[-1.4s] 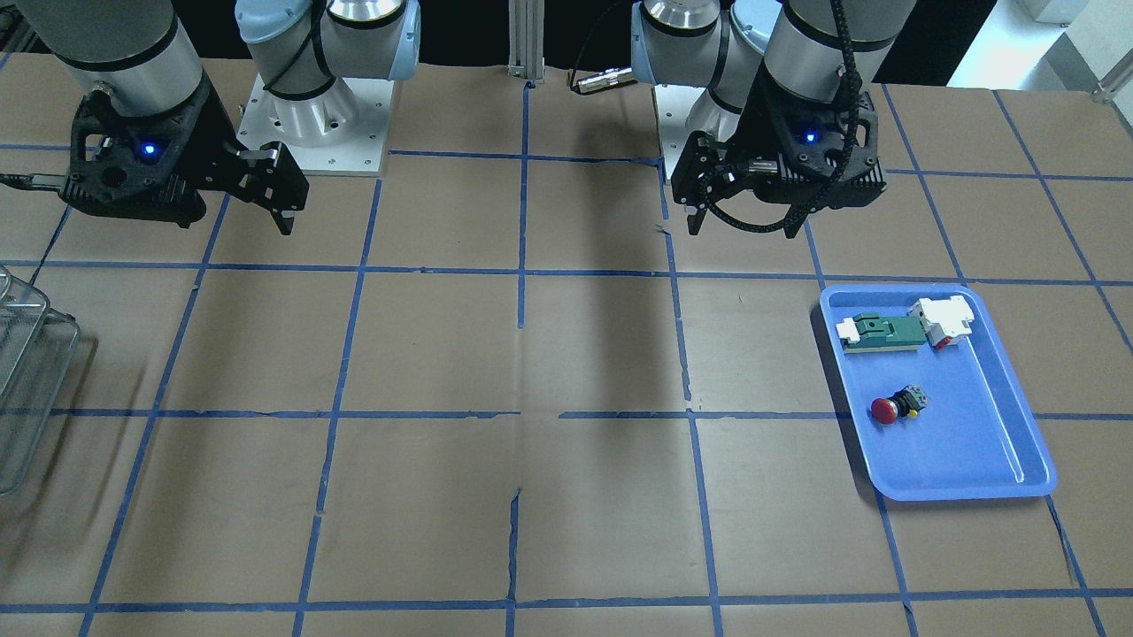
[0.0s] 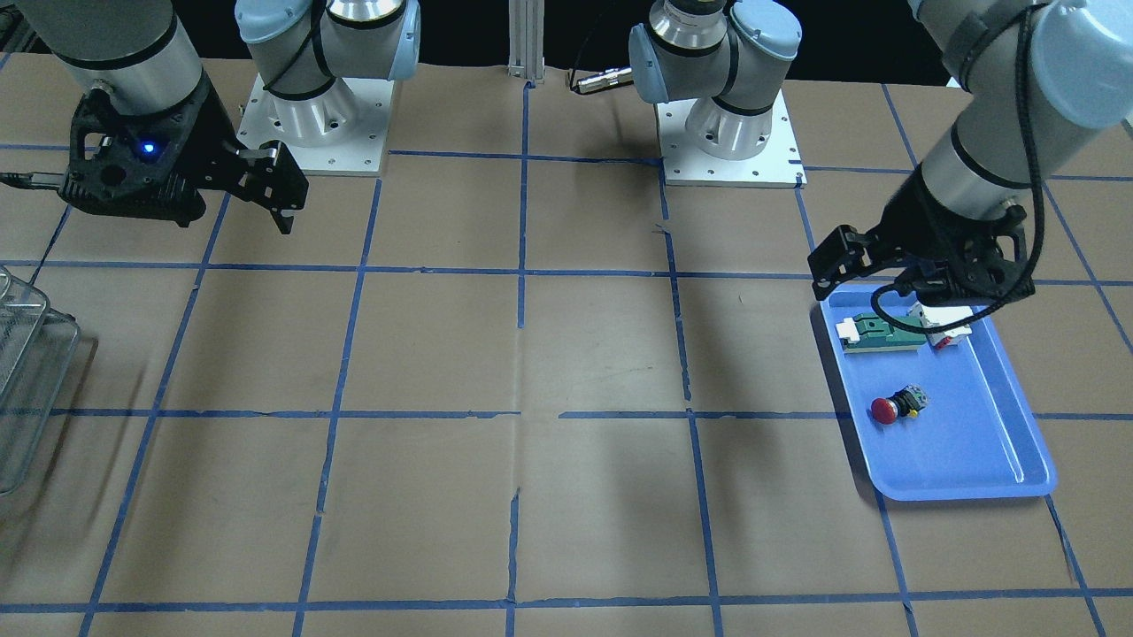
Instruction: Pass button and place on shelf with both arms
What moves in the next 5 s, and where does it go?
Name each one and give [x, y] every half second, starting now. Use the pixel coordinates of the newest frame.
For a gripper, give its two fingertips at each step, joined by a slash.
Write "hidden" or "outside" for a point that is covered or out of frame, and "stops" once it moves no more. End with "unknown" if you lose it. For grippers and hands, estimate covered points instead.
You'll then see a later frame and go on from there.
red push button: [899, 405] [899, 405] [899, 405] [899, 405] [899, 405] [894, 401] [884, 393] [869, 384] [747, 351] [624, 318] [547, 290]
robot's left gripper: [893, 292]/[818, 294] [939, 379]/[864, 348] [951, 422]/[896, 372] [926, 429]/[887, 375] [923, 424]/[886, 371] [912, 417]/[882, 374] [906, 409]/[890, 386] [877, 394]/[863, 368] [756, 359]/[749, 328] [592, 329]/[594, 297] [465, 284]/[471, 252]
robot's right gripper: [285, 227]/[192, 220] [285, 227]/[192, 220] [284, 227]/[191, 220] [284, 227]/[191, 221] [284, 227]/[190, 221] [284, 228]/[190, 221] [284, 227]/[190, 221] [283, 227]/[190, 221] [284, 227]/[190, 221] [277, 221]/[181, 218] [224, 201]/[123, 217]

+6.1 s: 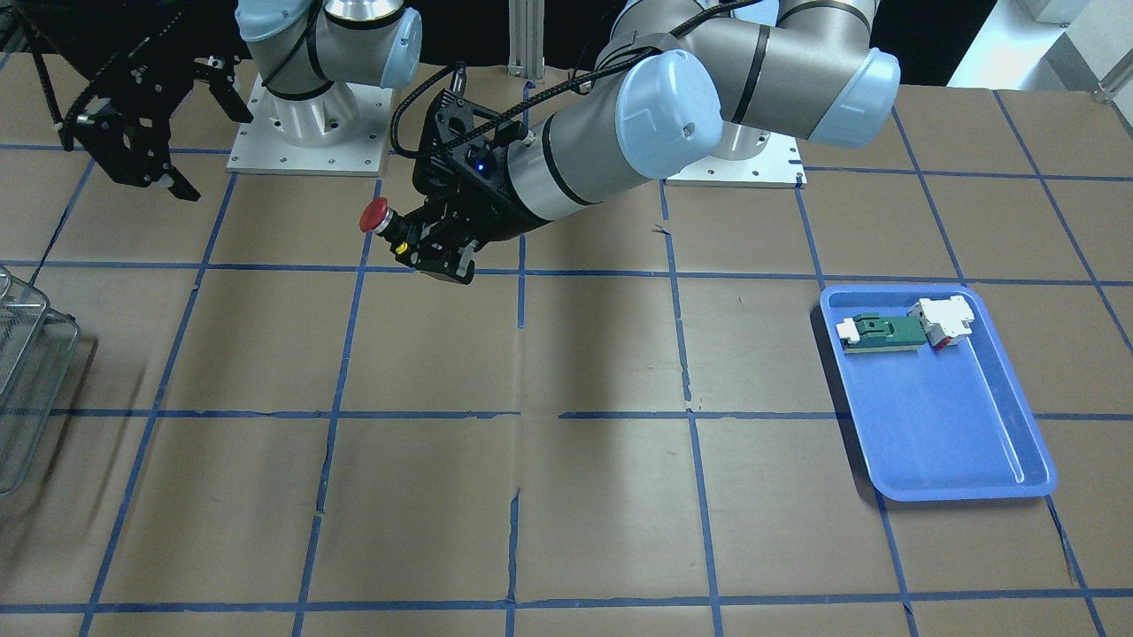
red push button: [395, 230] [385, 217] [376, 203] [370, 194] [365, 186] [361, 179] [359, 174] [358, 170] [356, 170] [269, 185] [200, 196]
robot's left gripper: [401, 257]/[408, 224] [391, 246]/[399, 213] [379, 232]/[388, 199] [377, 222]/[385, 190] [373, 215]/[382, 183] [365, 210]/[374, 178] [361, 206]/[370, 175] [359, 202]/[368, 170] [359, 208]/[369, 148] [371, 220]/[380, 141] [444, 254]/[436, 179]
robot's right gripper: [242, 124]/[189, 194] [292, 126]/[265, 199] [332, 134]/[321, 203] [347, 131]/[338, 198] [352, 132]/[343, 199] [359, 133]/[346, 201] [362, 142]/[350, 195] [360, 153]/[354, 183] [359, 155]/[352, 184] [336, 163]/[328, 192] [161, 186]/[139, 215]

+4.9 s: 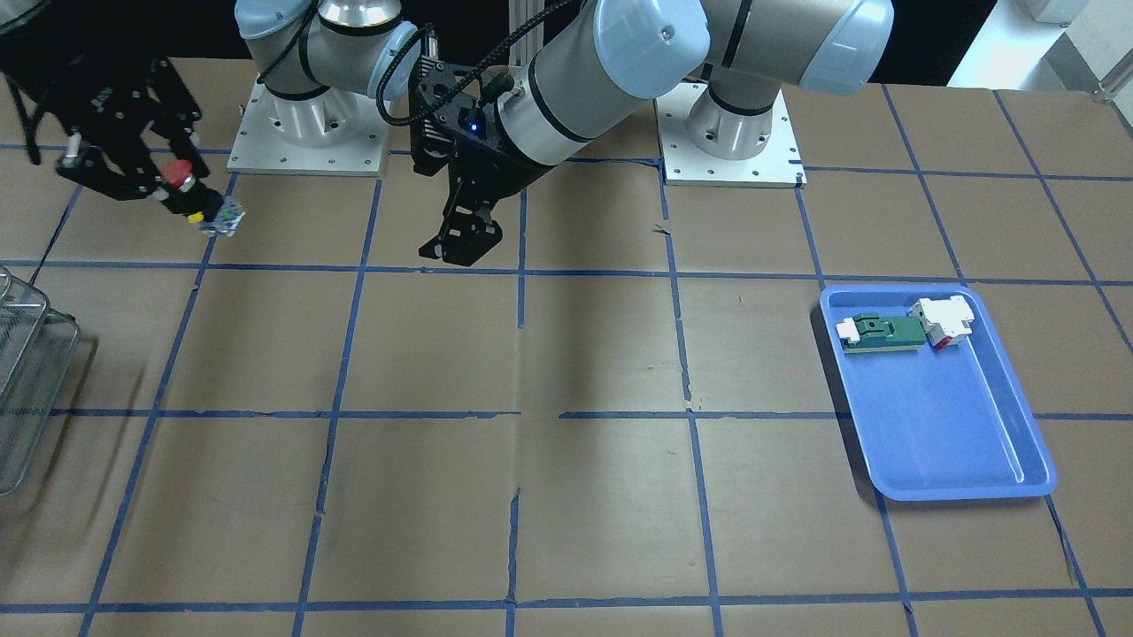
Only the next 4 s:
robot's left gripper: [423, 249]/[419, 173] [514, 251]/[489, 178] [628, 237]/[570, 184] [699, 221]/[620, 197] [744, 223]/[661, 211] stops
robot's right gripper: [221, 179]/[205, 209] [1, 226]/outside outside outside outside outside [108, 217]/[2, 254] [244, 218]/[141, 233] [290, 226]/[195, 227]

